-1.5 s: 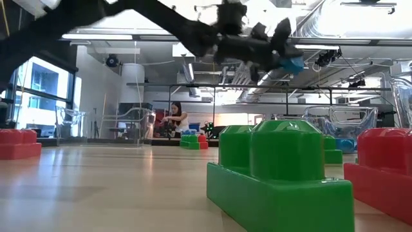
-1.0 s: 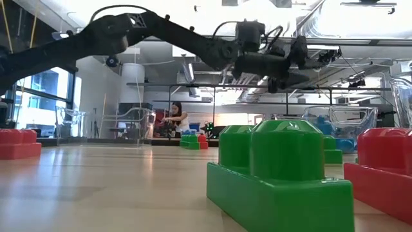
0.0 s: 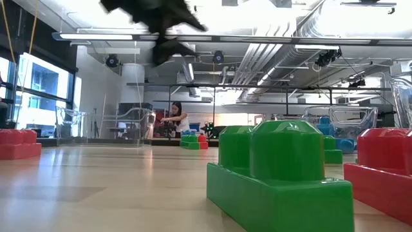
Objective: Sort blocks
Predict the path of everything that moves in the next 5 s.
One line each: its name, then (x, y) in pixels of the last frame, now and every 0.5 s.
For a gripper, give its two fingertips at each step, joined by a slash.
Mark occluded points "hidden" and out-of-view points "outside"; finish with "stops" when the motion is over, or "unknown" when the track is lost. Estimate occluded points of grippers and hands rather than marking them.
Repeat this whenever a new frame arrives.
blue block: hidden hidden hidden hidden hidden hidden (316, 143) (290, 144) (290, 144) (298, 145) (305, 136)
red block: (397, 175) (397, 175) (397, 175) (397, 175) (393, 176) (385, 176) (382, 175) stops
robot's left gripper: (195, 53)/(201, 30) (159, 12)/outside (154, 14)/(154, 14) (157, 18)/(157, 18) stops
robot's right gripper: outside outside outside outside outside (397, 120)/(397, 120) (295, 122)/(295, 122) (274, 51)/(275, 51) (292, 101)/(327, 101) (285, 159)/(327, 160) (303, 154)/(309, 154)

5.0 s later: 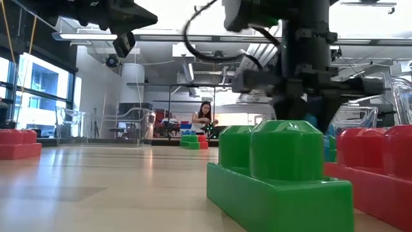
blue block: (325, 130) (325, 130) (325, 130) (325, 133) (326, 135) (326, 135) (326, 135) hidden hidden (326, 138) (326, 138)
blue block: (305, 136) (309, 131) (313, 127) (316, 133) (319, 139) (319, 140) (319, 140) hidden (319, 140) stops
long green block: (319, 150) (319, 150) (319, 150) (319, 150) (319, 150) (319, 150) (317, 150) (313, 145) (318, 125) hidden hidden
robot's left gripper: (158, 20)/(158, 20) (160, 22)/(160, 22) (159, 15)/(159, 15) (161, 12)/(161, 12) (159, 13)/(159, 13) (158, 11)/(158, 11) (158, 11)/(158, 11) (158, 11)/(158, 11) outside outside outside
robot's right gripper: (303, 154)/(309, 154) (288, 44)/(291, 44) (322, 87)/(328, 86) (299, 74)/(305, 75) (322, 87)/(331, 89) (315, 140)/(344, 136) (314, 159)/(338, 154) (321, 160)/(324, 160) (343, 116)/(343, 116) (227, 17)/(227, 17) outside

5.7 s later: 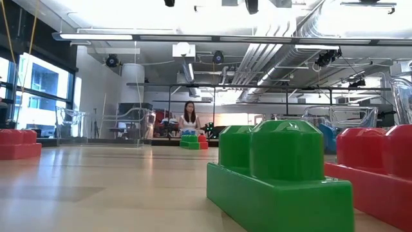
long green block: hidden hidden hidden (120, 59) (120, 97) (128, 140) stops
robot's left gripper: outside outside outside (124, 64)/(128, 63) (121, 97)/(130, 99) (127, 77)/(139, 64) (27, 82)/(39, 49) outside outside outside (113, 47)/(116, 46)
robot's right gripper: outside outside outside outside outside/(216, 5) outside/(216, 4) (219, 3)/(227, 24) (222, 11)/(231, 31) stops

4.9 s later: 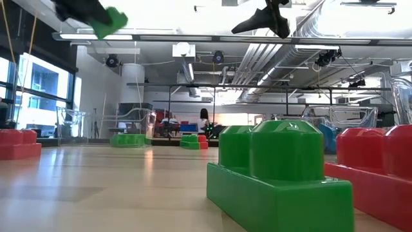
green block: (107, 23) (116, 76) (109, 139) stops
green block: hidden hidden hidden hidden hidden hidden hidden hidden (23, 143) (58, 142) (93, 141)
robot's left gripper: (112, 33)/(114, 29) (114, 79)/(118, 81) (115, 87)/(125, 84) (82, 44)/(82, 23) outside outside outside outside (62, 99)/(62, 97) (106, 63)/(110, 63) (111, 91)/(119, 94)
robot's right gripper: (222, 11)/(232, 32) (221, 13)/(233, 33) (222, 12)/(233, 33) (224, 15)/(236, 35) (229, 23)/(241, 42) (241, 37)/(253, 53) (243, 39)/(254, 55) (242, 39)/(254, 54) (241, 38)/(254, 54) (238, 36)/(253, 54) (232, 21)/(247, 41)

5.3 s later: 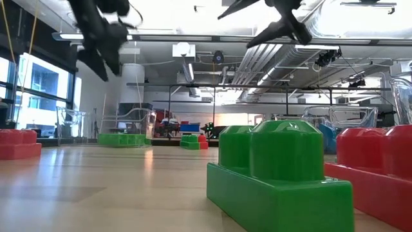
green block: (278, 180) (278, 180) (278, 180) (278, 180) (278, 180) (278, 180) (278, 180) (265, 171) (215, 131) (142, 89) (112, 114)
robot's left gripper: (106, 79)/(117, 74) (28, 95)/(42, 87) outside/(3, 119) outside (129, 84)/(107, 76) (258, 62)/(203, 58) (301, 122)/(240, 138) (306, 191)/(246, 219) (186, 116)/(174, 113) (137, 88)/(139, 89) (111, 102)/(119, 104)
robot's right gripper: (231, 30)/(246, 48) (226, 54)/(243, 72) (226, 55)/(242, 72) (226, 56)/(242, 73) outside/(234, 23) outside outside outside outside outside outside

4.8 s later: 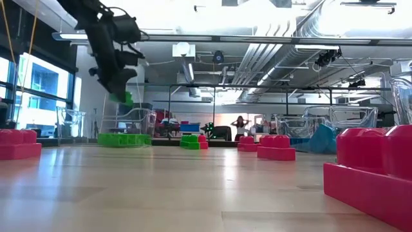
green block: (121, 99) (98, 137) (95, 139) stops
long green block: (190, 142) (190, 142) (190, 142) (190, 142) (190, 142) (190, 142) (191, 142) (192, 142) (189, 132) (164, 71) (145, 74)
robot's left gripper: (118, 99)/(123, 101) (120, 90)/(132, 87) (150, 11)/outside outside (155, 2)/outside (153, 4)/outside (150, 9)/outside (150, 10)/outside (149, 12)/outside (149, 0)/outside outside
robot's right gripper: outside outside outside (276, 26)/(286, 43) (199, 60)/(208, 72) (188, 113)/(201, 117) (188, 136)/(201, 137) (198, 142)/(203, 142) (200, 132)/(200, 132) (171, 75)/(171, 75) (146, 88)/(146, 88)

